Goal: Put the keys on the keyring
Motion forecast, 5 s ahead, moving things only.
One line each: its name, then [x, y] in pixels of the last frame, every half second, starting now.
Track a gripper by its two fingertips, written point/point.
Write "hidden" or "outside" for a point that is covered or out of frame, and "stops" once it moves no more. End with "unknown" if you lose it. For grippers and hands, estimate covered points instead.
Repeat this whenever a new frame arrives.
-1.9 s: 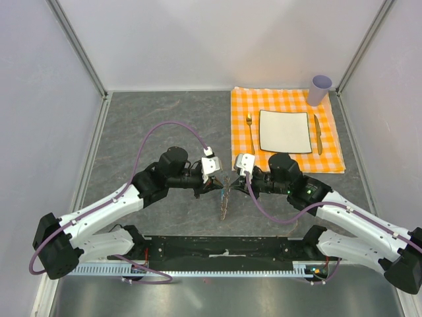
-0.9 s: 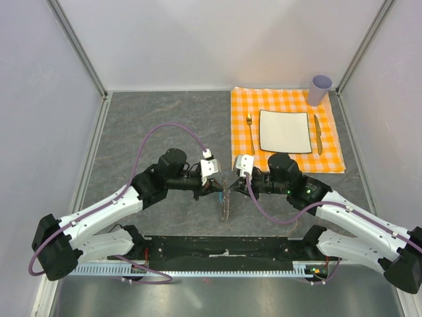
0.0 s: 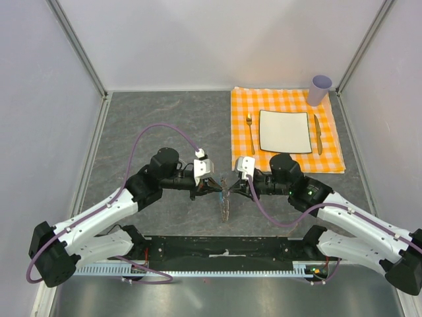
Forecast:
robot's right gripper: [229, 190]/[229, 190] [230, 190]/[230, 190] [229, 192]/[229, 192] [229, 192]/[229, 192] [228, 193]/[228, 193] [227, 192]/[227, 192] [227, 191]/[227, 191] [228, 192]/[228, 187] [230, 186]/[232, 178] [226, 183]/[228, 177] [225, 181]/[226, 179]

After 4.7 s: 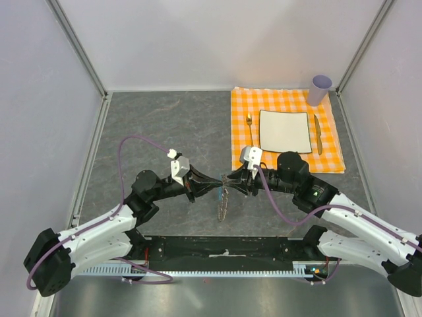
robot's left gripper: [222, 182]/[222, 182] [222, 181]/[222, 181] [216, 170]/[220, 180] [222, 179]/[224, 189] [226, 181]/[227, 189] [227, 185]/[227, 188] [226, 187]/[226, 187] [224, 180]/[224, 180] [224, 177]/[224, 177] [225, 176]/[225, 176] [227, 174]/[227, 174]
robot's right gripper: [225, 183]/[227, 177] [225, 181]/[225, 181] [228, 181]/[228, 181] [228, 185]/[228, 185] [228, 186]/[228, 186] [228, 187]/[228, 187] [229, 185]/[229, 182] [230, 180]/[231, 175] stops

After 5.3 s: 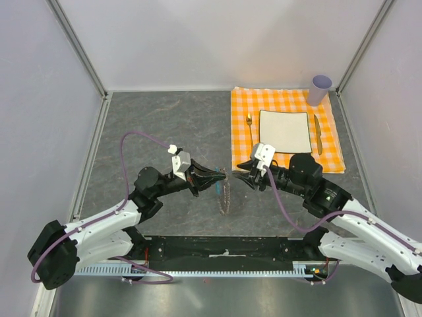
large metal keyring with blue grip: [223, 192] [224, 190] [225, 190] [224, 189] [224, 189] [228, 190] [231, 192] [230, 193] [230, 197] [228, 200] [229, 196]
robot's left gripper: [225, 175]/[225, 175] [225, 175]/[225, 175] [225, 175]/[225, 175] [225, 175]/[225, 175] [225, 175]/[225, 175] [221, 171]/[224, 177] [225, 176]/[228, 183] [228, 178]/[229, 186] [229, 181]/[230, 188] [229, 186]/[229, 186] [226, 185]/[226, 185]
robot's right gripper: [233, 173]/[236, 166] [230, 174]/[233, 167] [228, 176]/[230, 169] [227, 175]/[229, 169] [227, 173]/[227, 173] [230, 173]/[230, 173] [232, 177]/[232, 177] [231, 181]/[231, 181] [230, 184]/[230, 184] [230, 185]/[230, 185] [231, 179]/[232, 173]

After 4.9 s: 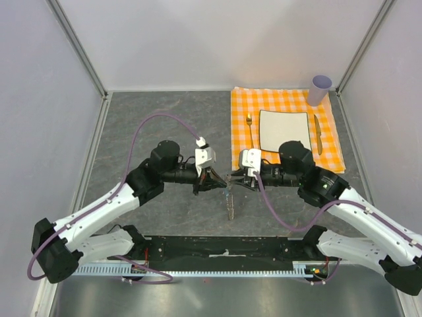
large metal keyring with blue grip: [229, 197] [229, 192] [224, 191] [225, 192] [226, 193] [225, 195] [223, 194] [223, 194] [228, 197] [235, 202] [241, 206]
robot's left gripper: [227, 185]/[227, 185] [225, 182]/[225, 182] [225, 177]/[225, 177] [226, 177]/[226, 177] [226, 179]/[226, 179] [226, 180]/[226, 180] [226, 180]/[226, 180] [223, 178]/[224, 181] [220, 176]/[223, 184] [225, 187]/[229, 196] [231, 202]/[236, 209]
robot's right gripper: [231, 180]/[231, 175] [233, 177]/[235, 172] [231, 178]/[232, 173] [228, 180]/[228, 180] [229, 183]/[229, 181] [227, 182]/[228, 178] [227, 181]/[227, 179] [226, 181]/[226, 181] [225, 176]/[225, 176] [246, 179]/[251, 176] [259, 193]/[270, 193]

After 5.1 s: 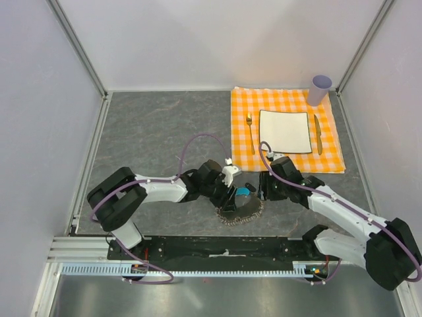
large metal keyring with blue grip: [241, 206] [224, 203] [214, 198] [213, 197] [214, 196] [209, 191] [206, 188] [205, 189] [203, 190] [200, 192] [193, 193]
black-headed key: [251, 188] hidden hidden [235, 184] hidden hidden hidden hidden hidden hidden hidden
robot's left gripper: [230, 203]/[236, 209] [219, 193]/[228, 199] [201, 188]/[211, 194] [201, 183]/[212, 187] [204, 179]/[215, 184] [192, 175]/[202, 178] [192, 176]/[202, 179] [192, 176]/[202, 179] [190, 177]/[201, 180] [187, 179]/[197, 181] [183, 177]/[194, 179]
robot's right gripper: [258, 196]/[268, 195] [236, 197]/[246, 195] [231, 189]/[238, 186] [238, 194]/[244, 191] [238, 193]/[244, 190] [234, 198]/[239, 194] [226, 190]/[231, 187] [223, 184]/[223, 184] [218, 184]/[218, 184] [218, 189]/[218, 189] [205, 193]/[208, 191]

